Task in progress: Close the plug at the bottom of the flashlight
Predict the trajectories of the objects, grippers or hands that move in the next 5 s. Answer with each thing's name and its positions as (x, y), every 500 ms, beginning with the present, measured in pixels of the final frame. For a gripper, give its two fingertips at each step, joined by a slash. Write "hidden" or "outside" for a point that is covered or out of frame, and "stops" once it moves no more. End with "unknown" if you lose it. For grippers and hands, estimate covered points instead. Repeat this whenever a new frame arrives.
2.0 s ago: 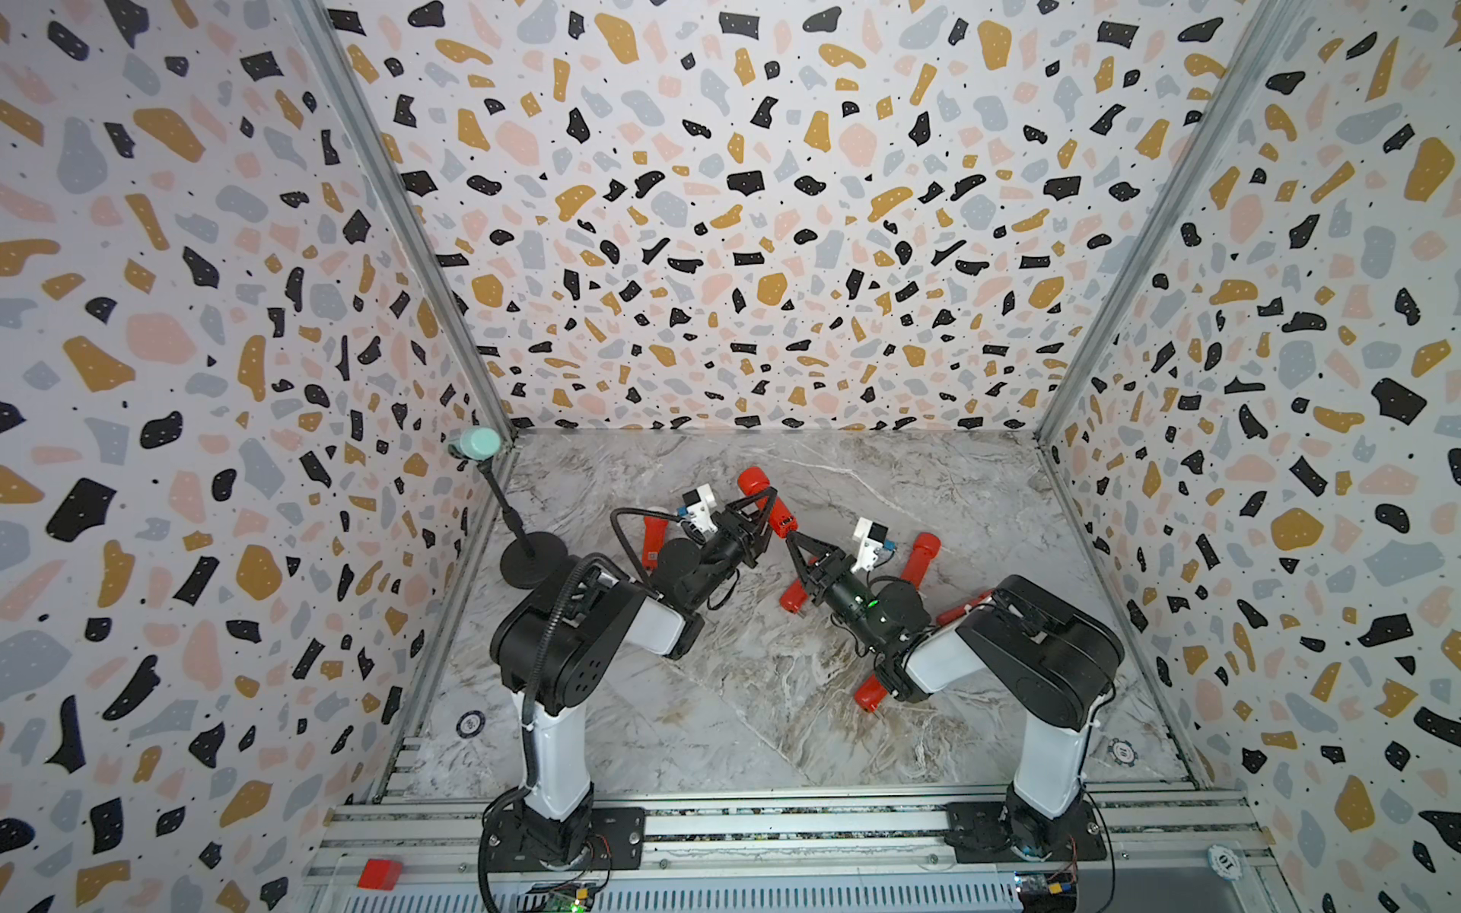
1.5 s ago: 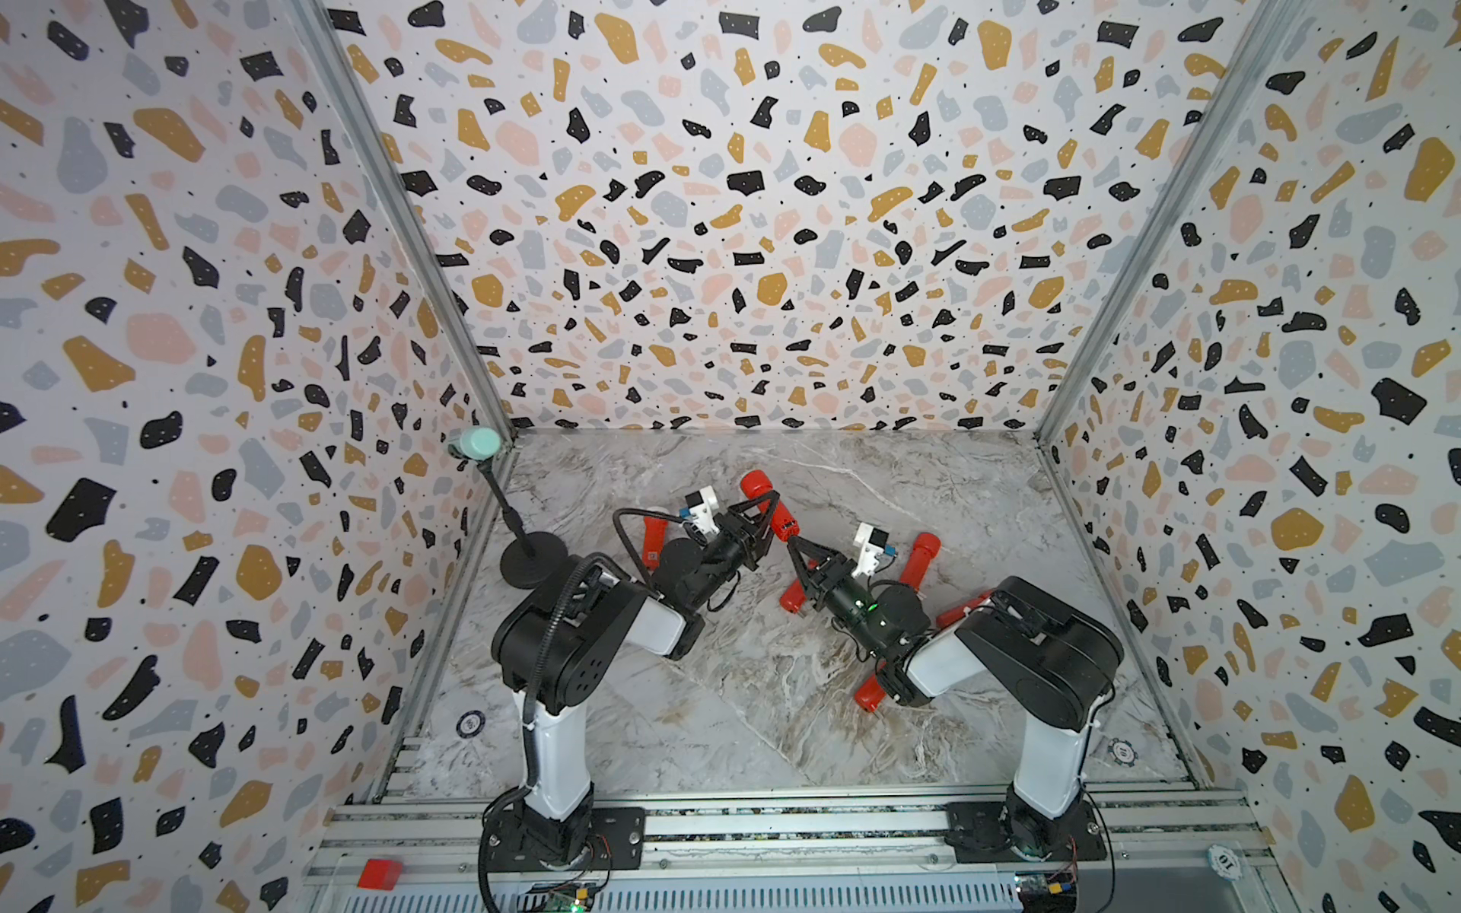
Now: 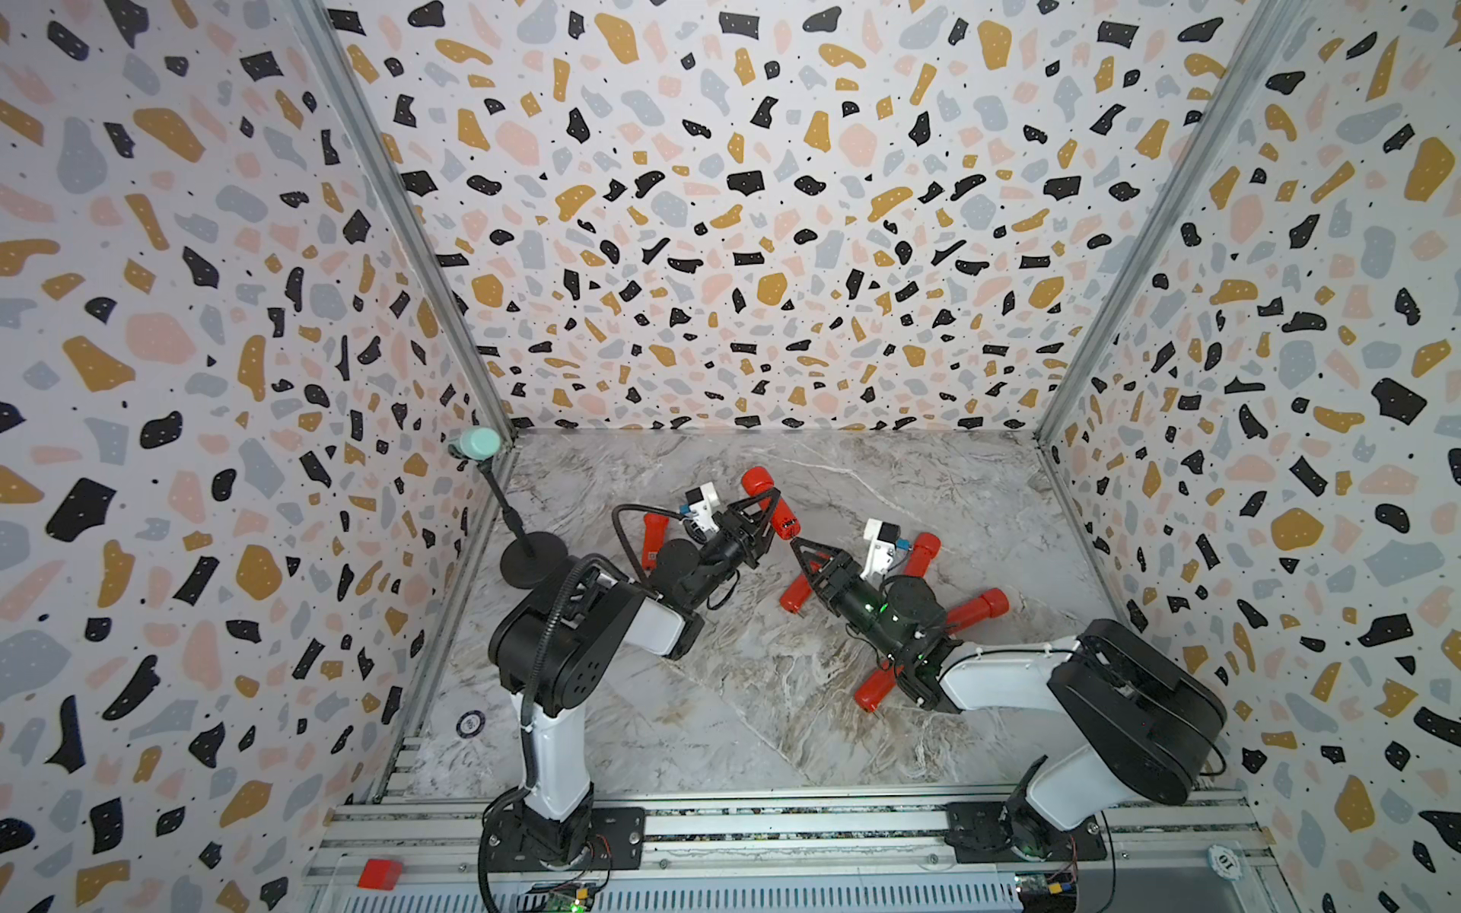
red flashlight: (769, 502) (769, 504) (769, 507) (774, 502) (759, 506) (741, 518) (719, 530) (700, 534) stops
left gripper: (781, 491)/(762, 500) (782, 494)/(764, 502) (783, 498)/(765, 504) (790, 498)/(767, 502) (773, 507)/(750, 508) (755, 525)/(732, 525) (733, 540)/(708, 540) (714, 545)/(689, 545) stops
right gripper: (790, 543)/(797, 536) (790, 543)/(798, 536) (790, 543)/(799, 536) (781, 561)/(797, 555) (779, 590)/(808, 583) (795, 605)/(836, 582) (794, 609)/(837, 580) stops

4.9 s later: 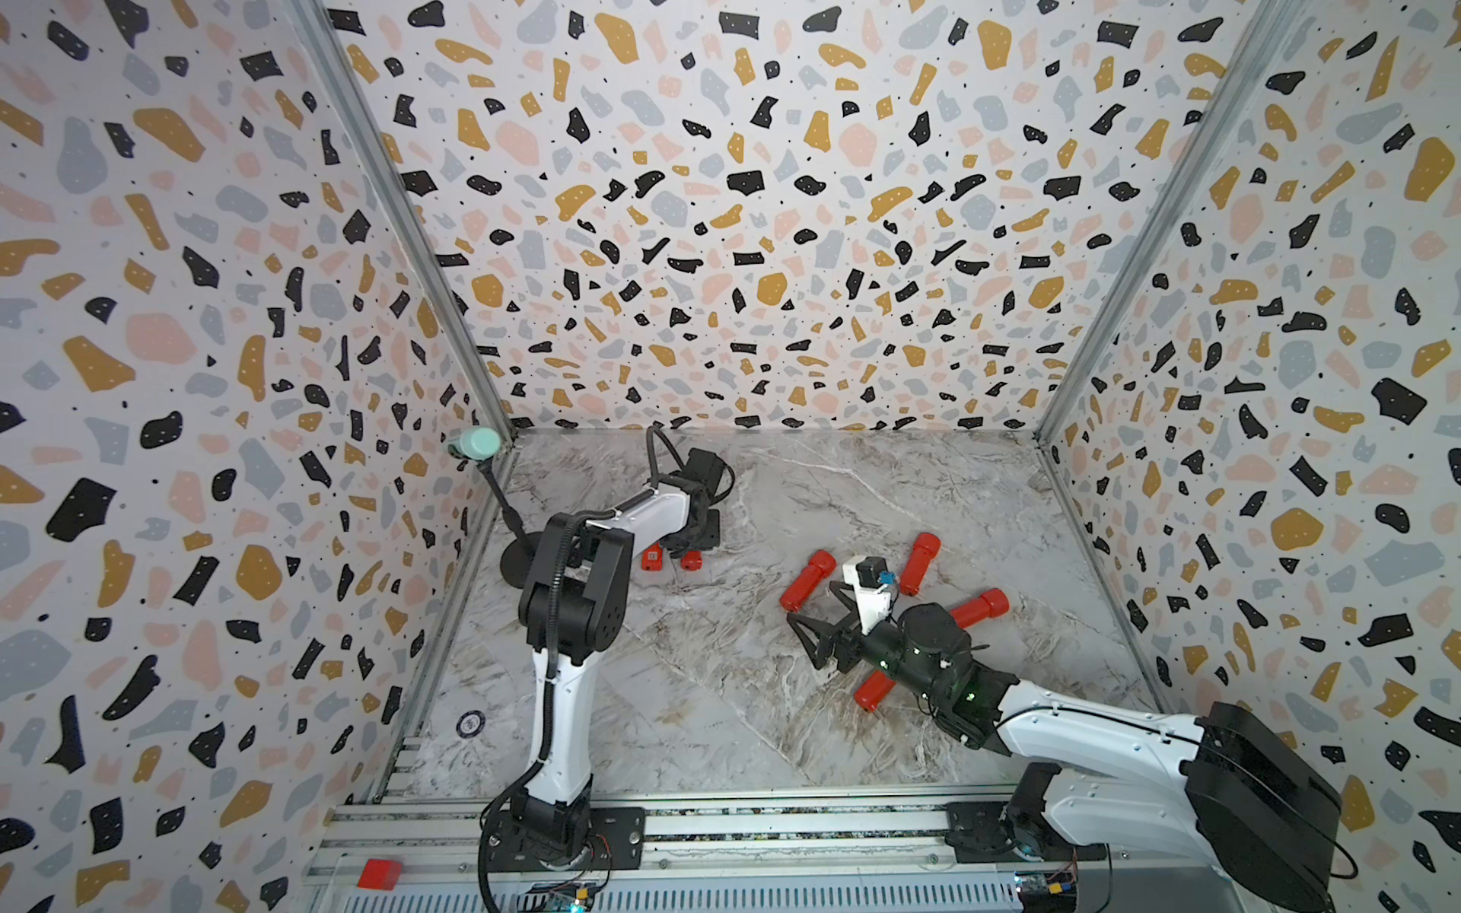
left gripper: (705, 548)/(680, 548) (705, 548)/(680, 548) (706, 547)/(679, 547) (708, 546)/(676, 546) (716, 538)/(678, 538) (723, 531)/(681, 531) (747, 542)/(704, 538) (793, 577)/(754, 565) (822, 603)/(788, 583) stops
right gripper: (788, 616)/(829, 584) (786, 616)/(829, 584) (785, 616)/(829, 584) (785, 616)/(829, 584) (793, 608)/(840, 579) (801, 600)/(852, 574) (820, 587)/(875, 570) (846, 571)/(903, 569) stops

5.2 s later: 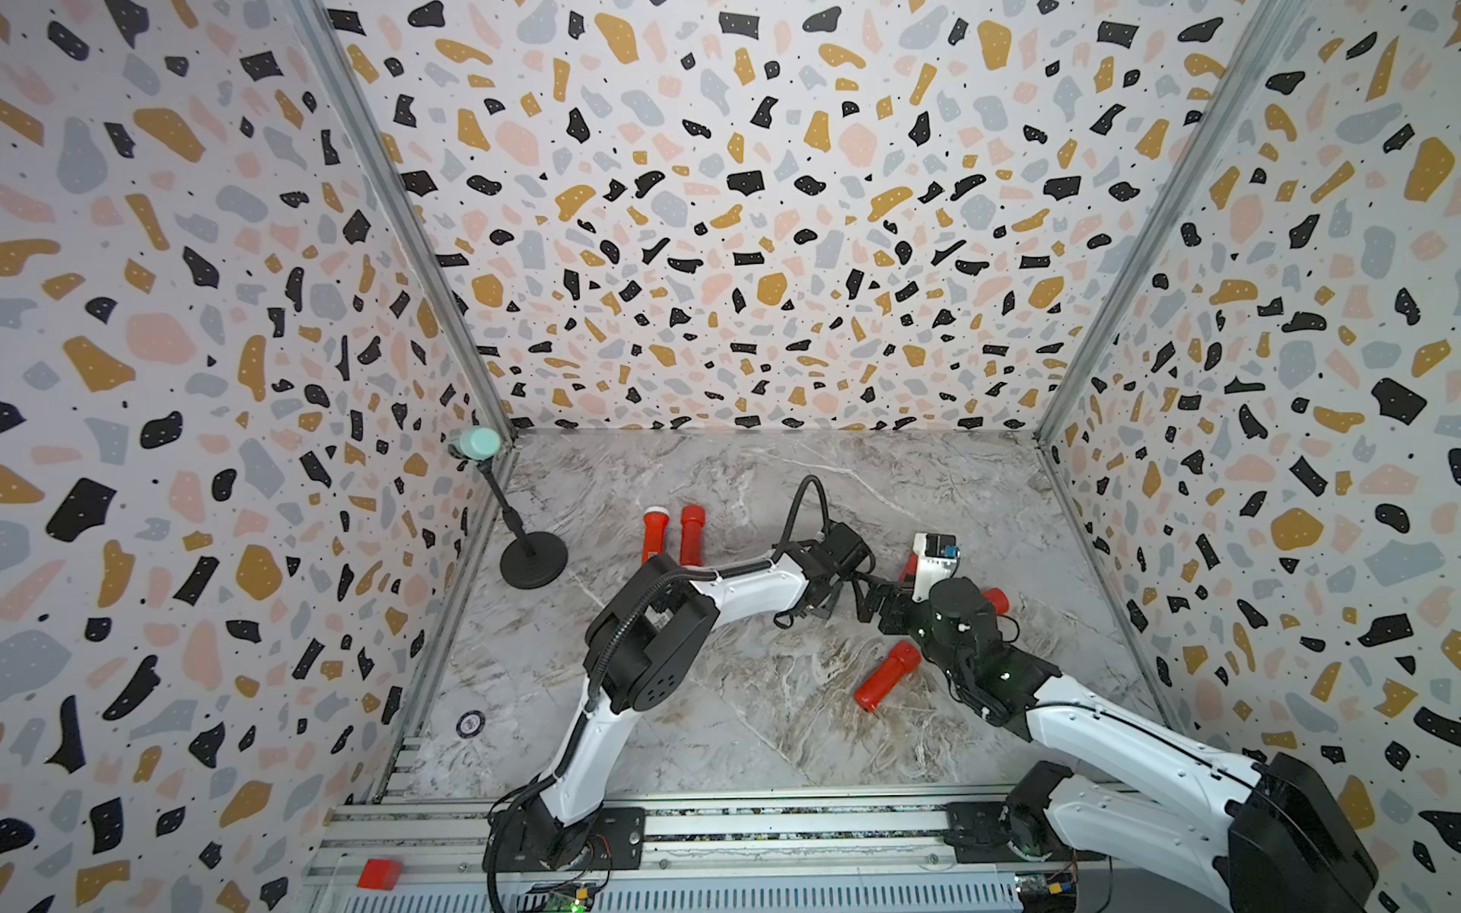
red flashlight: hidden hidden hidden hidden hidden hidden hidden (781, 543) (776, 534) (772, 511) (767, 504)
left gripper: (824, 607)/(790, 582) (822, 601)/(792, 580) (821, 599)/(793, 580) (819, 597)/(795, 580) (817, 596)/(797, 580) (817, 596)/(796, 580) (809, 587)/(788, 573) (792, 559)/(767, 552) (790, 543)/(765, 539) (788, 511)/(762, 511) (781, 500)/(760, 502)
right gripper: (851, 573)/(906, 573) (851, 573)/(906, 573) (851, 573)/(906, 573) (851, 573)/(906, 573) (851, 573)/(906, 573) (851, 573)/(906, 573) (852, 570)/(906, 571) (854, 561)/(906, 564) (840, 573)/(890, 568) (829, 561)/(854, 559) (824, 566)/(836, 561)

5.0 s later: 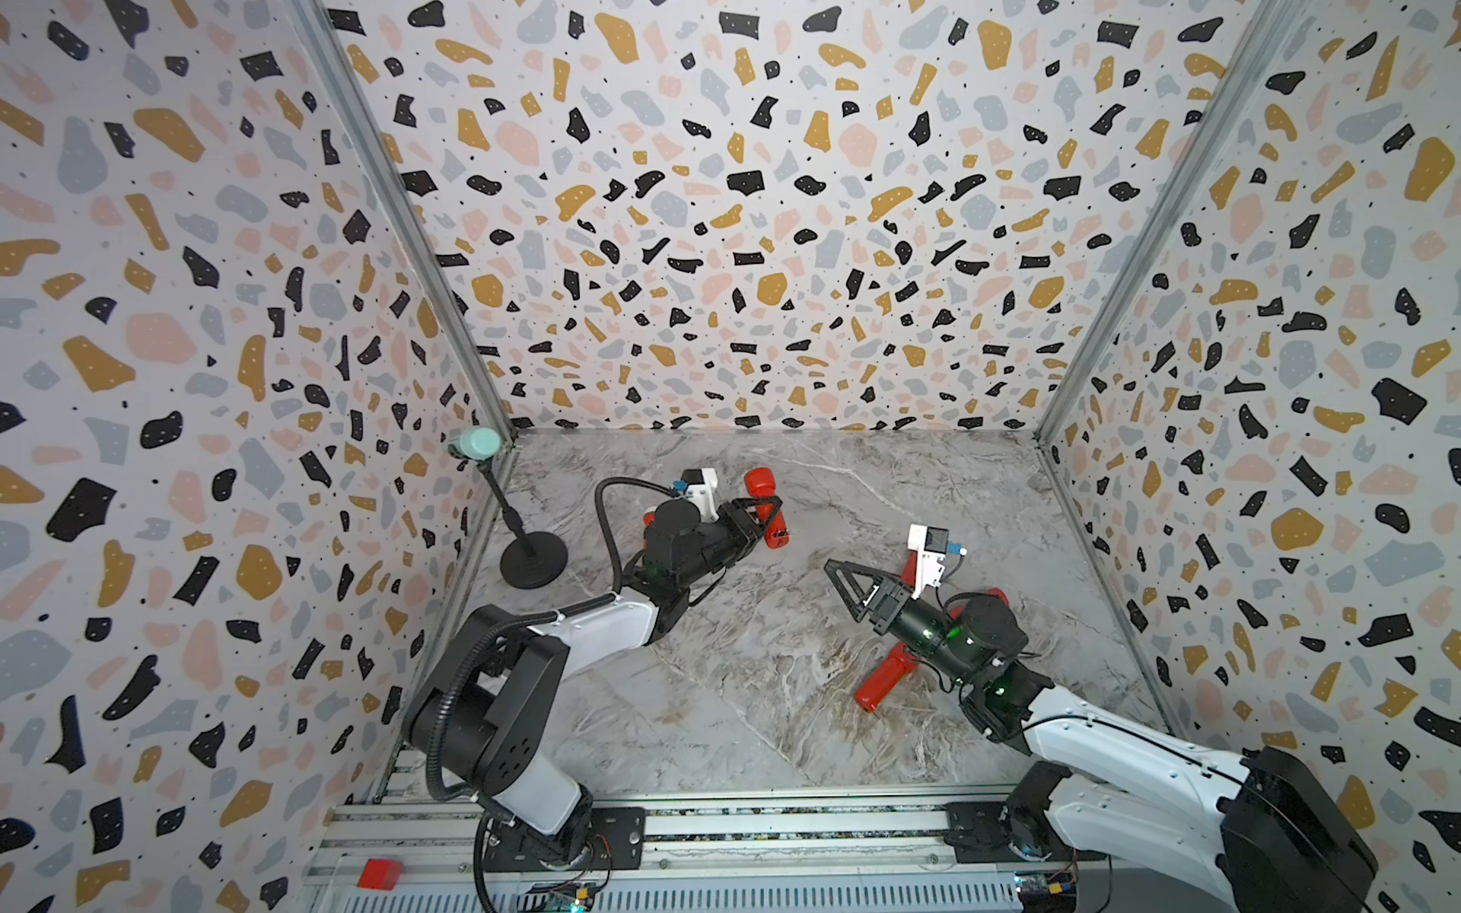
right gripper: (824, 566)/(836, 561) (815, 557)/(822, 552) (806, 559)/(813, 552) (788, 552)/(795, 547) (781, 550)/(788, 546) stops

